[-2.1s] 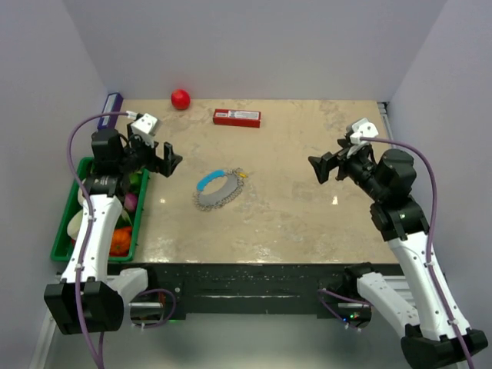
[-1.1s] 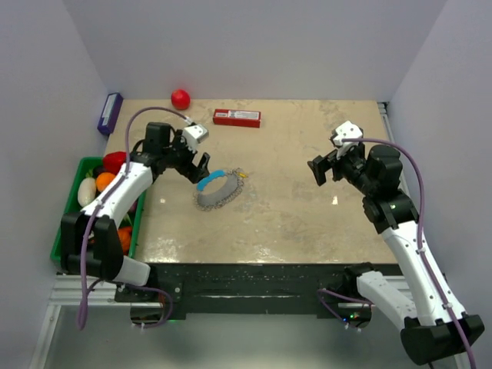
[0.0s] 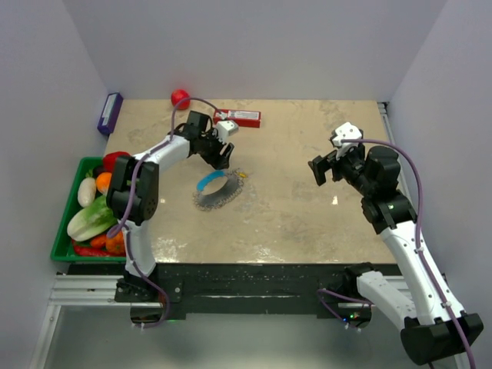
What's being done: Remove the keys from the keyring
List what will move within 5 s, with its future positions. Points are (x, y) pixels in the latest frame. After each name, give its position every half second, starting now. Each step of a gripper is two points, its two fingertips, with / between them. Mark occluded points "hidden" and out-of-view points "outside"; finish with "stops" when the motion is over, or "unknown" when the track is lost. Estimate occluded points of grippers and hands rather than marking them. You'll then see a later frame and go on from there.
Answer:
robot's left gripper: (218, 157)/(228, 167) (214, 164)/(222, 173) (211, 169)/(218, 177) (214, 169)/(216, 173) (213, 168)/(216, 172) (216, 164)/(216, 164) (222, 170)/(224, 172) (227, 172)/(229, 175) (217, 168)/(223, 177) (209, 173)/(216, 184) (200, 169)/(208, 178)
robot's right gripper: (310, 162)/(336, 144) (310, 162)/(336, 145) (310, 162)/(336, 145) (303, 167)/(327, 148) (283, 165)/(302, 145) (258, 164)/(273, 149) (259, 157)/(276, 143) (263, 156)/(281, 140) (260, 163)/(278, 145) (244, 180)/(259, 168) (233, 182)/(243, 174)

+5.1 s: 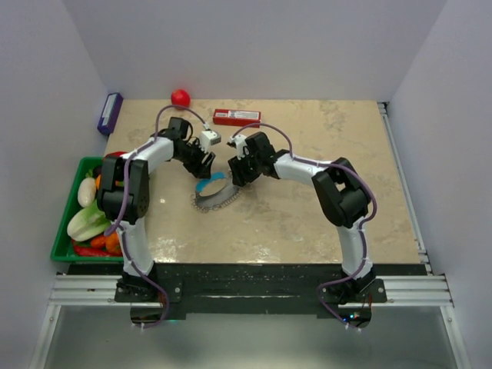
metal keyring holder with blue handle: (216, 191) (215, 191) (219, 187) (237, 177) (255, 167) (252, 172) (251, 176) (253, 179) (251, 184) (246, 187) (247, 184)
robot's left gripper: (202, 169)/(210, 177) (204, 166)/(212, 175) (205, 165)/(212, 174) (216, 156)/(220, 166) (219, 156)/(223, 165) (223, 153)/(225, 165) (229, 156)/(228, 170) (238, 165)/(233, 179) (239, 166)/(235, 176) (242, 166)/(237, 178) (243, 164)/(238, 177)
robot's right gripper: (234, 183)/(242, 177) (238, 176)/(238, 176) (241, 170)/(241, 170) (249, 159)/(249, 159) (252, 152)/(252, 151) (252, 156)/(252, 156) (252, 163)/(252, 162) (252, 165)/(252, 165) (249, 161)/(249, 161) (249, 164)/(249, 164) (246, 169)/(246, 169)

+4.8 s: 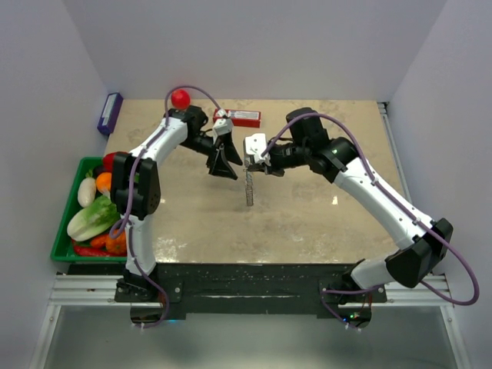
metal keyring holder with blue handle: (249, 185) (244, 183) (246, 191) (248, 191) (248, 182) (251, 178) (254, 174) (250, 173) (246, 176) (246, 179) (248, 182)
robot's left gripper: (242, 164)/(238, 177) (242, 170)/(238, 180) (246, 169)/(240, 183) (252, 180)/(248, 187) (252, 181)/(248, 188) (250, 184)/(246, 190) (247, 186)/(247, 187) (239, 183)/(239, 184) (229, 185)/(229, 186) (229, 181)/(229, 182) (232, 186)/(232, 187)
robot's right gripper: (248, 169)/(248, 168) (245, 168)/(245, 167) (248, 172)/(248, 172) (248, 168)/(248, 168) (252, 161)/(252, 160) (258, 155)/(258, 154) (264, 150)/(264, 150) (268, 179)/(267, 149) (257, 165)/(262, 143) (255, 174)/(257, 160) (254, 176)/(254, 172)

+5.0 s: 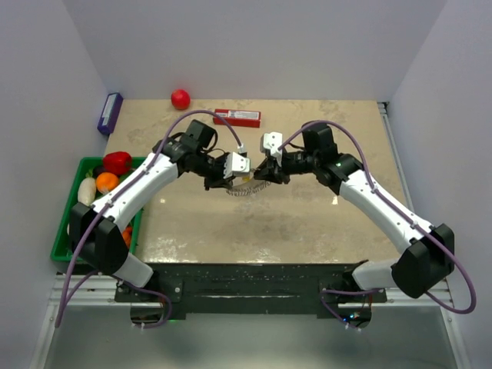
metal keyring holder with blue handle: (248, 182) (255, 181) (259, 178) (260, 181) (260, 190) (260, 189) (257, 188) (256, 185) (256, 180) (255, 176) (249, 175)
small yellow key: (246, 178) (254, 175) (259, 173) (259, 176) (258, 186) (257, 187) (256, 186) (257, 183) (256, 166) (254, 162) (249, 154)
robot's left gripper: (232, 186)/(232, 187) (232, 177)/(232, 189) (234, 156)/(236, 176) (244, 149)/(245, 160) (252, 161)/(251, 172) (257, 171)/(251, 184) (259, 177)/(253, 188) (257, 184)/(256, 184) (254, 168)/(254, 168) (253, 162)/(253, 162) (248, 153)/(248, 153)
robot's right gripper: (254, 177)/(255, 172) (262, 175)/(262, 171) (266, 171)/(266, 167) (264, 174)/(265, 169) (265, 183)/(265, 178) (265, 182)/(265, 177) (263, 181)/(263, 176) (262, 177)/(262, 173) (265, 178)/(265, 173) (265, 172)/(266, 167) (266, 185)/(268, 162)

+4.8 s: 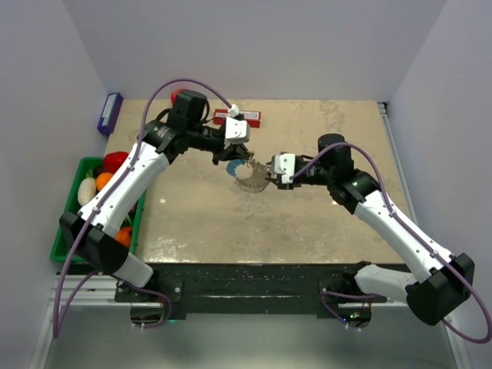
metal keyring holder with blue handle: (249, 175) (250, 174) (242, 173) (242, 164) (242, 155) (240, 155) (242, 161) (240, 162) (238, 163) (240, 163) (247, 173)
small yellow key: (250, 155) (248, 152) (246, 151) (244, 143) (242, 135) (242, 135) (243, 137) (242, 138) (242, 139) (243, 141) (244, 149)
robot's left gripper: (250, 156)/(250, 156) (247, 152)/(247, 152) (245, 151)/(245, 151) (244, 147)/(244, 147) (240, 136)/(241, 136) (241, 135)/(241, 136) (242, 138)/(242, 138) (241, 141)/(241, 141) (240, 141)/(240, 141) (241, 142)/(241, 143) (243, 150)/(243, 151)
robot's right gripper: (266, 177)/(267, 164) (266, 183)/(269, 158) (267, 160)/(273, 143) (262, 161)/(266, 146) (253, 159)/(262, 138) (246, 155)/(257, 134) (249, 142)/(263, 123) (257, 127)/(273, 110) (263, 125)/(280, 108) (258, 147)/(275, 119) (257, 156)/(270, 124)

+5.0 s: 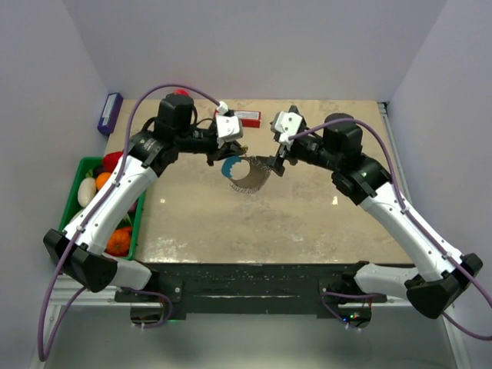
metal keyring holder with blue handle: (247, 174) (242, 181) (242, 184) (244, 185) (246, 187) (248, 187) (248, 185) (248, 182) (250, 170) (252, 166) (253, 165)
small yellow key: (244, 149) (245, 159) (245, 163) (245, 165) (245, 168) (246, 168) (247, 165) (249, 162) (251, 150) (253, 146) (253, 145)
robot's left gripper: (243, 150)/(243, 151) (244, 160)/(244, 161) (245, 164)/(245, 164) (246, 168)/(246, 168) (247, 168)/(247, 169) (248, 171)/(248, 171) (248, 169)/(248, 170) (245, 145)/(245, 168) (245, 143)/(248, 159) (248, 147)/(249, 153) (249, 148)/(250, 154)
robot's right gripper: (257, 156)/(270, 124) (256, 150)/(265, 124) (257, 163)/(260, 142) (256, 165)/(256, 153) (248, 173)/(248, 163) (247, 168)/(247, 167) (247, 166)/(247, 165) (251, 161)/(251, 160) (253, 149)/(253, 148) (254, 144)/(254, 144) (255, 144)/(255, 143)

